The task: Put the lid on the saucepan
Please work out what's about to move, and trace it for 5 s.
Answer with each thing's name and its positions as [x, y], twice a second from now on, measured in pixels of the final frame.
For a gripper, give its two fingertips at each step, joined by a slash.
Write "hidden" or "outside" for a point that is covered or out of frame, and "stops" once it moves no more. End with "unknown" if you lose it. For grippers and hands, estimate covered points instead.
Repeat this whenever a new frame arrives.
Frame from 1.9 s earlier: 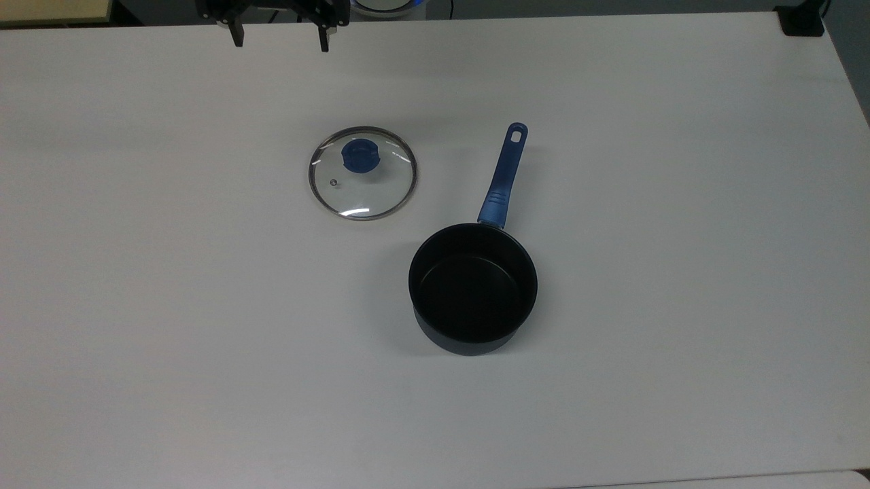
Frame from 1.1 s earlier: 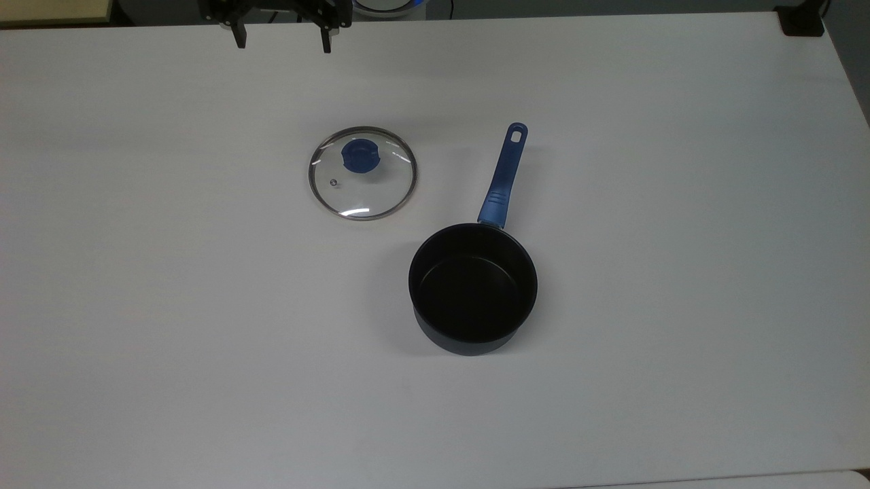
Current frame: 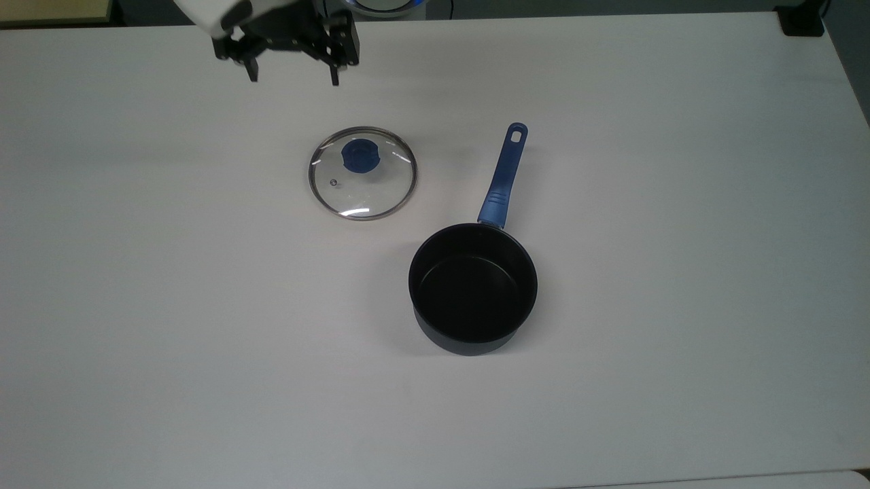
black two-finger gripper: [254, 80]/[336, 84] [318, 131]/[387, 126] [328, 153]/[390, 139] [332, 157]/[390, 143] [333, 165]/[387, 153] [339, 165]/[380, 155] [338, 166]/[380, 156] stops

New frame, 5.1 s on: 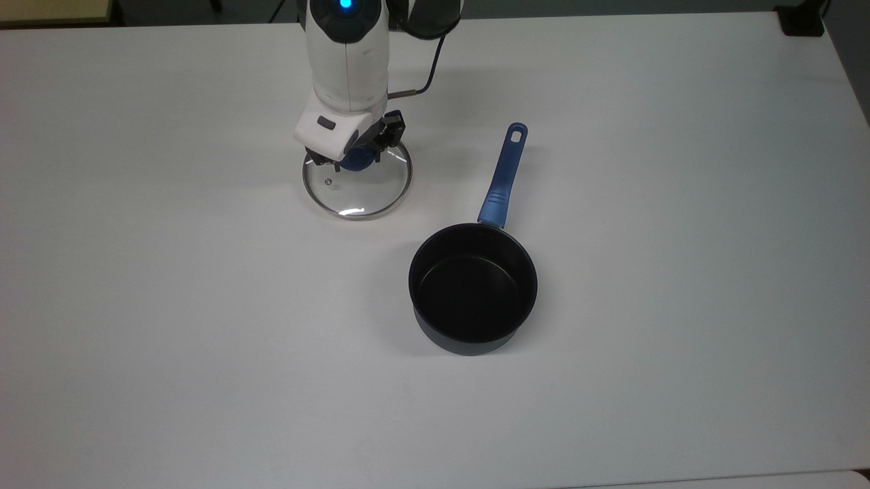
glass lid with blue knob: [356, 171] [352, 149] [349, 141] [378, 160] [409, 185] [432, 212] [458, 236] [467, 249] [476, 262] [477, 266] [478, 269]
black two-finger gripper: [337, 170]/[378, 162] [330, 147]/[374, 138] [326, 139]/[372, 130] [353, 155]/[401, 146] [383, 179]/[434, 171] [406, 206]/[456, 197] [434, 230]/[484, 222] [444, 244]/[494, 236] [453, 257]/[503, 249] [455, 262]/[506, 254] [457, 264]/[508, 255]

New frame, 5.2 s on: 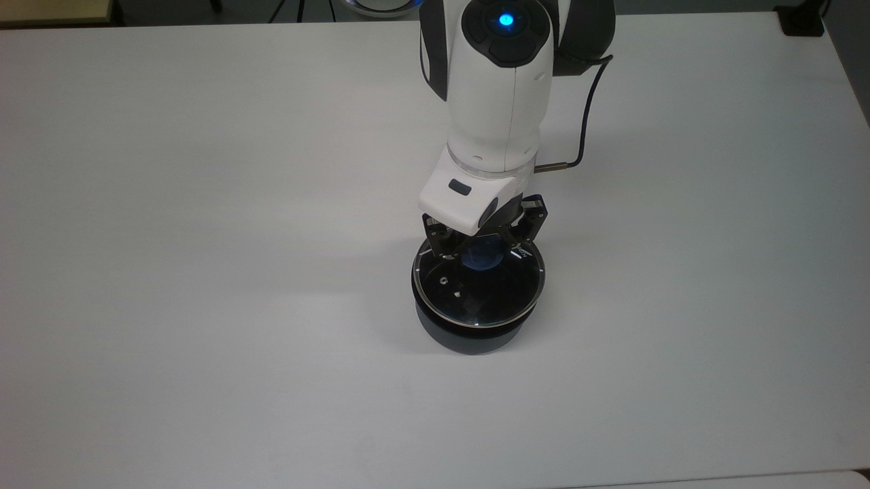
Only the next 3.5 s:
black two-finger gripper: [458, 265]/[508, 255] [459, 271]/[509, 262] [459, 280]/[510, 270] [454, 282]/[514, 271] [443, 280]/[523, 266] [436, 252]/[519, 240] [377, 149]/[456, 145] [315, 61]/[396, 64]

